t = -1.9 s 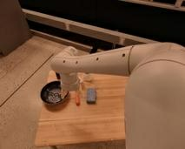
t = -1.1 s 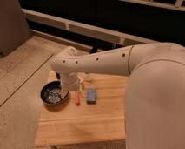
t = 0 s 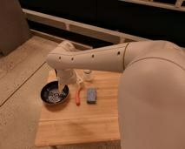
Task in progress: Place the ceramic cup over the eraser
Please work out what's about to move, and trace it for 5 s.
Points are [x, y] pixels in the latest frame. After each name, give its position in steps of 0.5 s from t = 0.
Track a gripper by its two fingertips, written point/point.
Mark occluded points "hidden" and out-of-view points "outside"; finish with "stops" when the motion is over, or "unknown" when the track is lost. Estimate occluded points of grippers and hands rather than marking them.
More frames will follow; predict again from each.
robot's right gripper: [62, 91]/[80, 88] [68, 82]/[84, 78] [70, 81]/[87, 78] [81, 73]/[96, 70] [83, 69]/[97, 65] [84, 68]/[98, 63] [85, 67]/[99, 63] [83, 70]/[96, 66] [83, 70]/[95, 66] [83, 73]/[94, 69] [88, 69]/[90, 68]

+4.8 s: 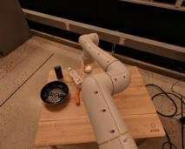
white ceramic cup: [88, 74] [88, 68] [85, 60] [78, 54] [70, 53] [64, 55] [57, 56] [54, 57] [55, 60] [56, 61] [57, 62]
robot's right gripper: [86, 71]/[91, 69] [88, 66]/[89, 65] [85, 54]/[86, 53] [77, 48]/[78, 47] [68, 50]/[69, 50] [67, 50]/[68, 50] [55, 53]/[55, 52] [52, 53]/[53, 53] [54, 56]/[55, 55] [55, 57]/[56, 56] [56, 58]/[57, 58]

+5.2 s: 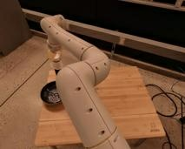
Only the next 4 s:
white ceramic cup: [57, 62] [57, 65] [58, 67] [59, 69] [59, 71] [60, 72] stops
robot's right gripper: [56, 59]/[57, 58] [57, 61]/[58, 61] [57, 64]/[58, 63] [58, 65]/[59, 64] [59, 68]/[60, 67] [58, 69]/[59, 68] [57, 68]/[57, 67] stops

